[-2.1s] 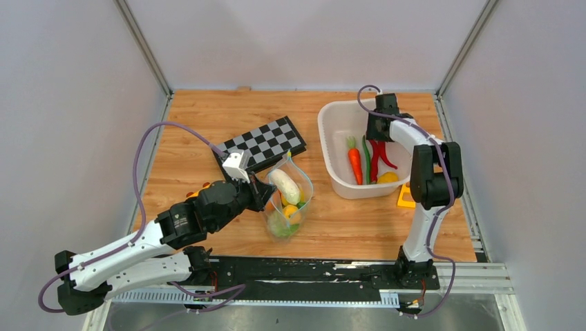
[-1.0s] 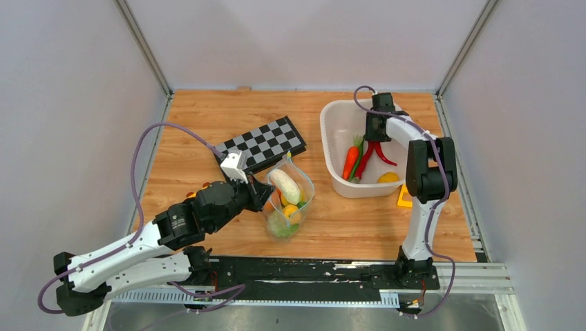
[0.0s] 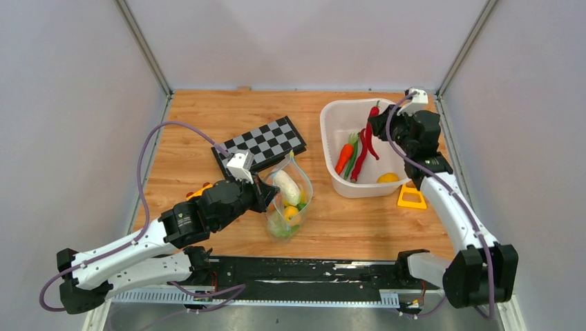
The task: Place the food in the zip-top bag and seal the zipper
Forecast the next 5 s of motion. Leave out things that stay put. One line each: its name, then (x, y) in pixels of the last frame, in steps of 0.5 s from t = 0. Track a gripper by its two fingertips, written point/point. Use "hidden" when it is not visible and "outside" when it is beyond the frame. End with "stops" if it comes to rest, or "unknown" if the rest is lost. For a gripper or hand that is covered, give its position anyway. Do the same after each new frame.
red chili pepper: (371, 130) (321, 147) (303, 164) (286, 180) (284, 186) (281, 192) (278, 195) (275, 196) stops
robot's right gripper: (369, 118)/(375, 118) (323, 138)/(326, 134) (293, 163)/(296, 159) (286, 170)/(290, 169) (284, 172)/(289, 172) (278, 183)/(284, 182) (269, 192)/(283, 186) (277, 192)/(282, 188) (271, 201)/(275, 197) (285, 182)/(292, 175) (358, 132)/(373, 132)

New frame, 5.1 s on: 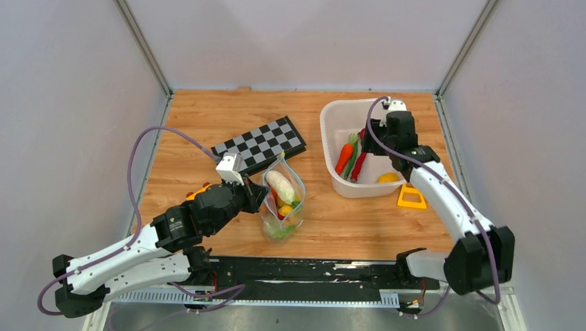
white plastic tub: (369, 148) (369, 148) (369, 148) (369, 151) (368, 156) stops
red chili pepper: (361, 155) (361, 156) (363, 156) (363, 153) (363, 152) (365, 162) (367, 173) stops
orange carrot with green top: (346, 155) (346, 155) (346, 155) (346, 158) (344, 163) (343, 167) (343, 167) (343, 167) (343, 168) (345, 164) (355, 144)
green chili pepper: (352, 159) (352, 159) (352, 159) (352, 161) (351, 166) (350, 171) stops
yellow lemon: (388, 179) (388, 179) (388, 179) (388, 182) (388, 187) (387, 193) stops
robot's right gripper: (362, 142)/(377, 143) (362, 140)/(373, 140) (363, 144)/(372, 144) (367, 142)/(371, 141) (365, 138)/(369, 138) (373, 144)/(379, 143) (355, 146)/(372, 145) (336, 152)/(352, 154) (336, 156)/(352, 160) (341, 157)/(350, 159) (360, 121)/(370, 122)

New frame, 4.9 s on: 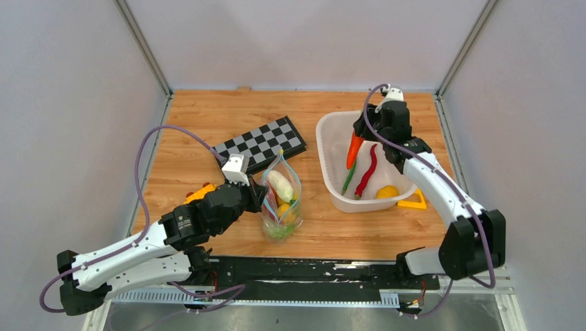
orange carrot with green top: (355, 144) (355, 141) (329, 152) (322, 158) (309, 162) (294, 169) (287, 187) (287, 193) (285, 200) stops
robot's right gripper: (356, 125)/(366, 126) (354, 123)/(363, 122) (325, 135)/(333, 133) (316, 142)/(324, 138) (308, 144)/(316, 140) (288, 152)/(296, 149) (282, 171)/(291, 168) (281, 180)/(290, 175) (278, 189)/(287, 184) (281, 190)/(288, 185) (278, 195)/(281, 192)

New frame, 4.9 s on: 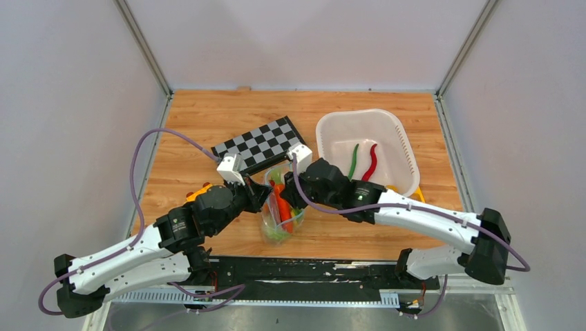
clear zip-top bag with vegetables: (283, 202) (282, 202) (282, 202) (283, 202) (287, 200) (292, 199) (292, 198) (295, 198) (294, 205) (291, 213) (289, 216)
red chili pepper: (274, 204) (274, 204) (274, 204) (276, 204) (281, 207) (287, 208) (288, 208) (288, 208) (282, 214) (274, 220) (270, 222)
orange carrot with green top: (283, 203) (281, 203) (281, 203) (283, 203) (287, 206) (293, 205) (295, 205) (294, 205) (287, 209) (281, 214) (278, 216)
robot's left gripper: (272, 187)/(272, 187) (271, 186)/(271, 186) (272, 187)/(272, 187) (274, 189)/(274, 189) (285, 191)/(299, 198) (287, 201)/(304, 214) (290, 202)/(306, 214) (296, 206)/(297, 207) (285, 208)/(285, 208) (279, 215)/(279, 215) (276, 216)/(276, 216)
robot's right gripper: (281, 195)/(284, 192) (274, 191)/(278, 187) (296, 182)/(309, 172) (298, 186)/(300, 184) (296, 179)/(297, 179) (296, 174)/(297, 174) (297, 174)/(297, 174) (297, 173)/(298, 173) (304, 167)/(320, 156) (326, 173)/(336, 150) (325, 195)/(322, 175)

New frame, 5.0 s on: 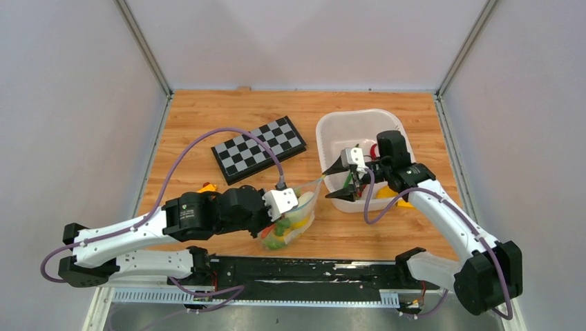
orange carrot with green top: (278, 216) (278, 216) (277, 217) (278, 216) (278, 216) (281, 210) (285, 208) (288, 208) stops
robot's left gripper: (276, 216)/(276, 216) (276, 217)/(276, 217) (275, 216)/(275, 216) (273, 216)/(273, 216) (273, 216)/(273, 216) (271, 214)/(271, 214) (267, 191)/(283, 218) (304, 182)/(316, 212) (304, 175)/(318, 203) (299, 170)/(314, 200) (313, 181)/(324, 210)
robot's right gripper: (325, 195)/(322, 174) (321, 188)/(319, 178) (321, 184)/(320, 178) (322, 186)/(321, 178) (322, 185)/(321, 183) (323, 184)/(323, 183) (325, 185)/(325, 184) stops

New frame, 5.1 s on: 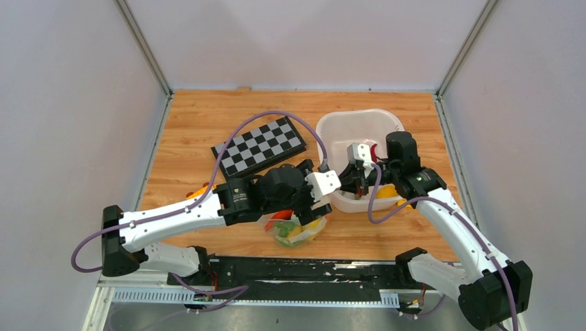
robot's left gripper: (312, 181)/(323, 208) (314, 194)/(314, 195) (312, 196)/(312, 196) (314, 198)/(314, 198) (319, 186)/(324, 197) (328, 189)/(331, 198) (329, 191)/(330, 193) (329, 190)/(331, 196) (330, 192)/(331, 193) (326, 191)/(326, 192) (309, 195)/(310, 196)
robot's right gripper: (327, 186)/(327, 185) (327, 188)/(327, 188) (328, 198)/(325, 187) (325, 193)/(325, 192) stops

